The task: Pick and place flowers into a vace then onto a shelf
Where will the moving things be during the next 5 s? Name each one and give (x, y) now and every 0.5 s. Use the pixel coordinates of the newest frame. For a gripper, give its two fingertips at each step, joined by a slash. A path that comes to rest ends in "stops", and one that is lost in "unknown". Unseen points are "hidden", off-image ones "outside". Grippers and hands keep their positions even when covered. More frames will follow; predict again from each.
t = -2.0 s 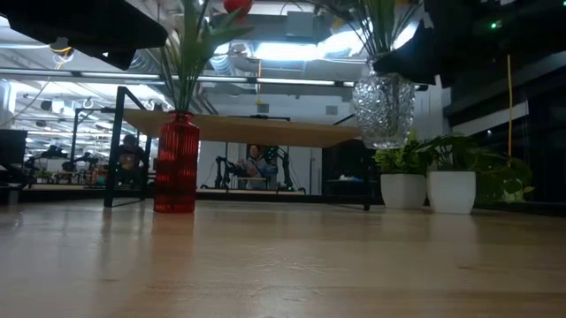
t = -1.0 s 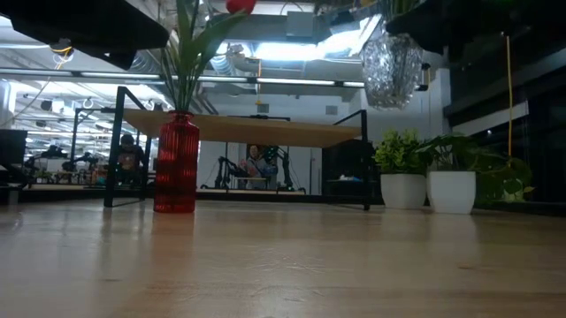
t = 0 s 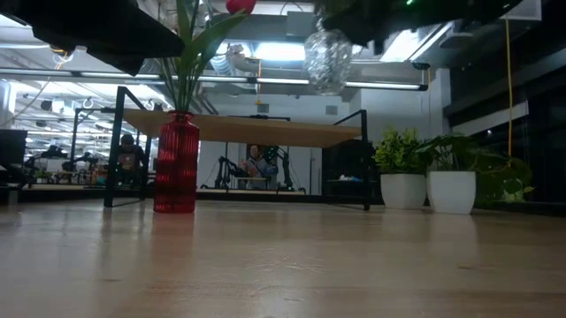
clear textured glass vase: (328, 58) (319, 75) (310, 91) stops
robot's left gripper: (178, 48)/(178, 47) (178, 48)/(178, 47) (177, 50)/(176, 49) (174, 54)/(174, 54) (174, 55)/(173, 55) (170, 54)/(170, 54) (167, 54)/(167, 53) (167, 54)/(167, 53) (167, 54)/(166, 53) (189, 63)/(185, 57) (212, 83)/(209, 67)
robot's right gripper: (323, 19)/(327, 28) (301, 47)/(307, 54) (304, 61)/(311, 67) (301, 74)/(308, 79) (300, 76)/(311, 85) (306, 76)/(316, 84) (306, 74)/(316, 82) (308, 68)/(316, 76) (330, 63)/(337, 73) (352, 50)/(352, 51) (368, 71)/(368, 72)

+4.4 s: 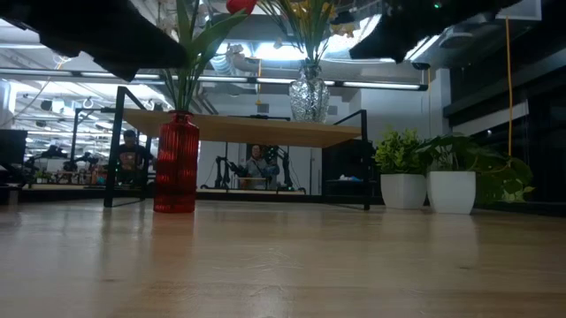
red ribbed glass vase: (177, 163) (177, 163) (177, 163) (177, 163) (177, 163) (178, 164) (183, 164) (188, 165) (192, 165) (208, 162) (211, 141)
robot's left gripper: (183, 59)/(180, 56) (211, 82)/(208, 67) (201, 63)/(202, 50) (168, 84)/(175, 77) (146, 118)/(159, 116) (149, 133)/(169, 129) (165, 141)/(186, 140) (180, 145)/(200, 145) (185, 151)/(205, 151) (202, 152)/(219, 151) (209, 129)/(222, 119)
robot's right gripper: (348, 48)/(349, 51) (364, 68)/(364, 68) (374, 77)/(374, 77) (376, 77)/(375, 78) (377, 80)/(376, 81) stops

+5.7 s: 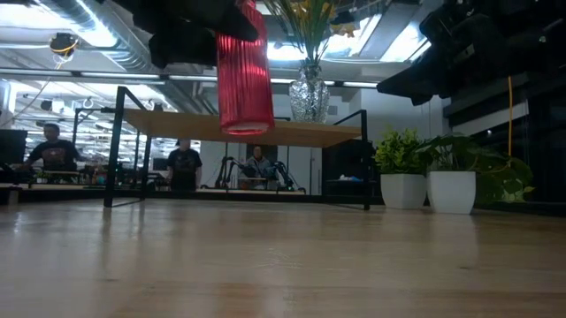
red ribbed glass vase: (243, 71) (220, 43) (189, 41) (183, 23) (192, 21) (192, 28) (186, 39) (191, 63) (195, 83) (197, 87) (198, 87)
robot's left gripper: (240, 60)/(251, 39) (219, 37)/(226, 7) (189, 35)/(195, 10) (181, 11)/outside (194, 25)/(204, 8) (192, 12)/(202, 2) (180, 29)/(193, 24) (192, 51)/(206, 46) (191, 72)/(205, 68) (193, 79)/(207, 75) (193, 80)/(208, 76)

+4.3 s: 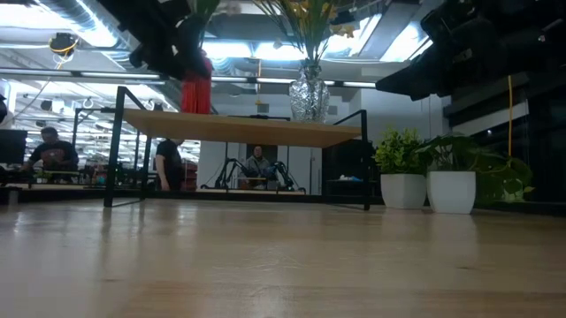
robot's left gripper: (191, 79)/(205, 75) (193, 79)/(207, 76) (193, 80)/(207, 76) (194, 80)/(208, 76) (192, 79)/(209, 74) (185, 63)/(198, 55) (166, 39)/(170, 27) (159, 26)/(154, 15) (129, 15)/(129, 14) (116, 29)/(116, 29) (123, 40)/(123, 40)
robot's right gripper: (376, 81)/(375, 81) (376, 81)/(376, 81) (376, 81)/(376, 81) (376, 81)/(376, 81) (376, 81)/(376, 81) (379, 90)/(378, 90) (379, 89)/(378, 89) (379, 89)/(378, 89) (381, 61)/(381, 61) outside (455, 1)/(455, 1)

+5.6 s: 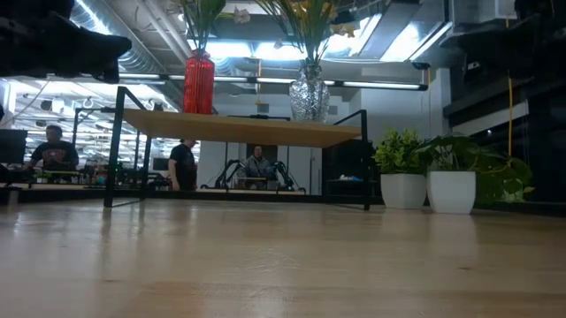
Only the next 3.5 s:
robot's left gripper: (128, 43)/(128, 43) (128, 57)/(128, 57) stops
robot's right gripper: (461, 34)/(461, 34) (466, 33)/(466, 33) (465, 43)/(465, 43) (466, 46)/(463, 48) (468, 50)/(465, 52) (481, 50)/(477, 52) stops

